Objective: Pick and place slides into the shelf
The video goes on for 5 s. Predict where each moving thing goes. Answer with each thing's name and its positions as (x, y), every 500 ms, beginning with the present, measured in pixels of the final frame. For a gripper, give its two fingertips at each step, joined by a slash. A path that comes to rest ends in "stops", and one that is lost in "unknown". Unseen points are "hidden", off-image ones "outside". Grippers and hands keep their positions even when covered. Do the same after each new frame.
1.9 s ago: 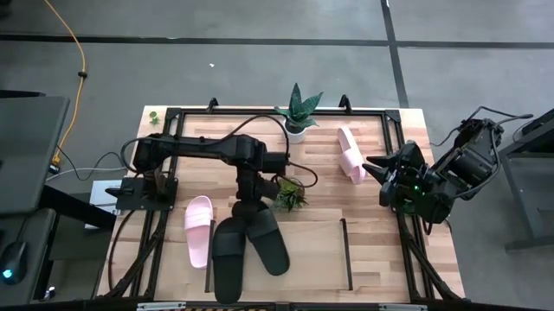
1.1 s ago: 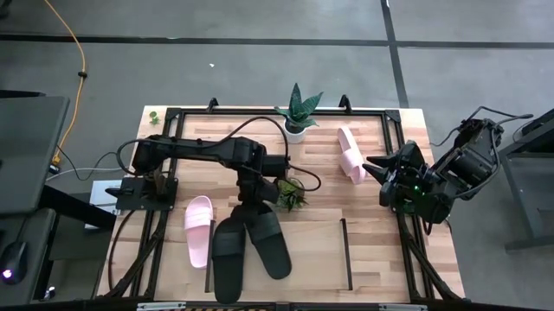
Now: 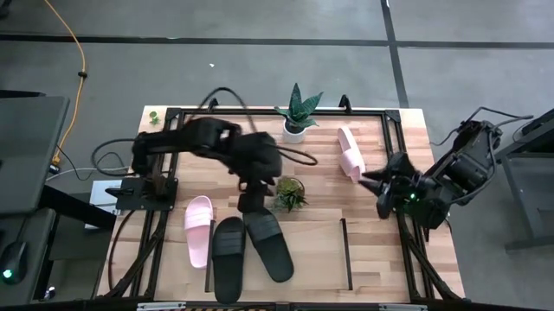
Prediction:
robot's left gripper: (273, 186)/(272, 195) (256, 187)/(257, 188) (238, 205)/(238, 205) (236, 219)/(236, 219) (223, 228)/(223, 228) (214, 224)/(214, 224) stops
robot's right gripper: (359, 182)/(362, 176) (335, 203)/(337, 196) (310, 218)/(311, 211) (297, 236)/(297, 232) (289, 234)/(289, 234) (286, 240)/(286, 240) (287, 236)/(287, 236) (289, 239)/(289, 239) (287, 252)/(287, 252) stops

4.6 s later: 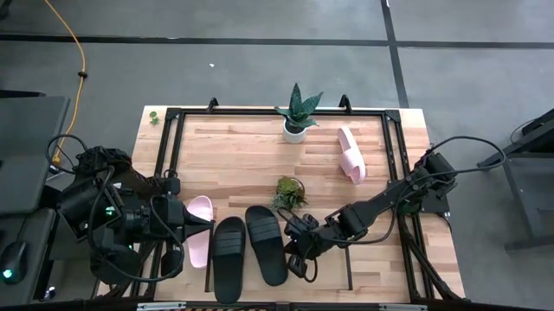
robot's right gripper: (284, 251)/(284, 251) (288, 250)/(288, 250) (288, 250)/(288, 250) (281, 263)/(281, 263) (279, 259)/(279, 259) (274, 229)/(275, 225) (274, 220)/(275, 216) (271, 225)/(272, 221) (269, 228)/(270, 223) (265, 230)/(265, 226) (263, 235)/(262, 231)

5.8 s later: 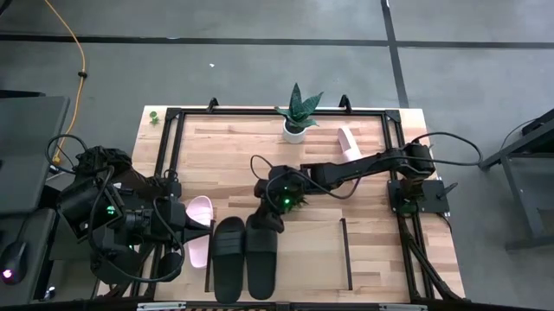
robot's left gripper: (211, 231)/(211, 231) (211, 231)/(211, 231) (215, 222)/(215, 222) (230, 200)/(230, 200) (235, 189)/(235, 189) (225, 180)/(225, 180) (220, 175)/(220, 176) stops
robot's right gripper: (252, 227)/(252, 222) (256, 186)/(258, 180) (320, 172)/(324, 166) (350, 168)/(355, 163) (360, 176)/(365, 174) (360, 172)/(370, 173) (361, 147)/(371, 148) (353, 137)/(362, 136) (346, 134)/(355, 132) (345, 138)/(353, 136) (343, 139)/(352, 137)

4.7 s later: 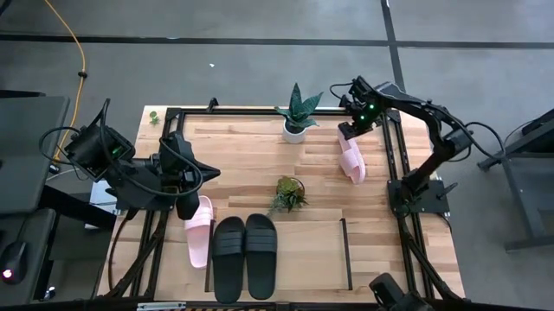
pink slide sandal: (351, 155) (352, 155) (352, 155) (355, 156) (357, 155) (357, 152) (354, 155) (341, 169) (316, 202) (304, 233) (293, 250)
robot's left gripper: (220, 173)/(220, 173) (220, 172)/(220, 173) (220, 172)/(220, 173) (220, 173)/(220, 173) (220, 173)/(220, 173) (220, 175)/(220, 175) (220, 175)/(220, 175) (220, 176)/(220, 176) (219, 178)/(219, 179) (218, 184)/(218, 184) (216, 187)/(216, 187)
robot's right gripper: (345, 139)/(353, 137) (344, 138)/(352, 136) (347, 137)/(351, 135) (350, 138)/(353, 137) (355, 135)/(358, 134) (360, 129)/(362, 129) (364, 132)/(366, 133) (351, 145)/(352, 145) (323, 178)/(324, 177) (312, 208)/(313, 207) (302, 225)/(304, 225)

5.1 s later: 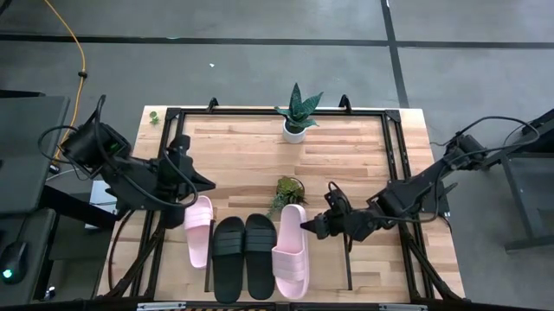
robot's left gripper: (215, 187)/(215, 187) (213, 185)/(213, 186) (212, 189)/(212, 189) (210, 195)/(210, 195) stops
robot's right gripper: (302, 226)/(304, 226) (302, 225)/(304, 225) (300, 224)/(303, 223) (303, 227)/(307, 227) (303, 229)/(307, 228) (300, 229)/(306, 227) (301, 221)/(309, 218) (310, 223)/(315, 217) (309, 244)/(311, 241) (313, 248)/(315, 245) (320, 251)/(322, 249)

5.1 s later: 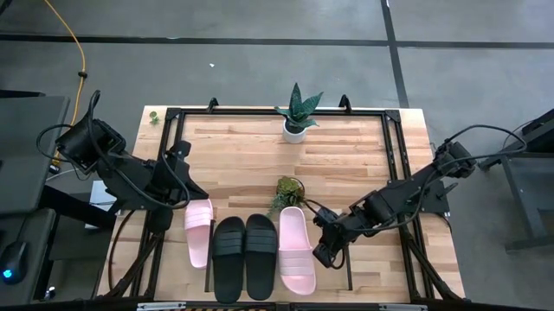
robot's left gripper: (208, 197)/(208, 198) (207, 199)/(207, 199) (207, 200)/(207, 201) (205, 203)/(205, 203) (183, 193)/(183, 193) (183, 194)/(183, 195) (179, 191)/(179, 191) (182, 200)/(183, 204) (186, 208)/(187, 215) (194, 199)/(196, 204) (196, 204)/(199, 208)
robot's right gripper: (319, 251)/(321, 249) (309, 259)/(311, 257) (305, 257)/(306, 255) (308, 262)/(310, 259) (310, 244)/(311, 242) (312, 215)/(313, 212) (320, 212)/(321, 210) (319, 208)/(320, 205) stops

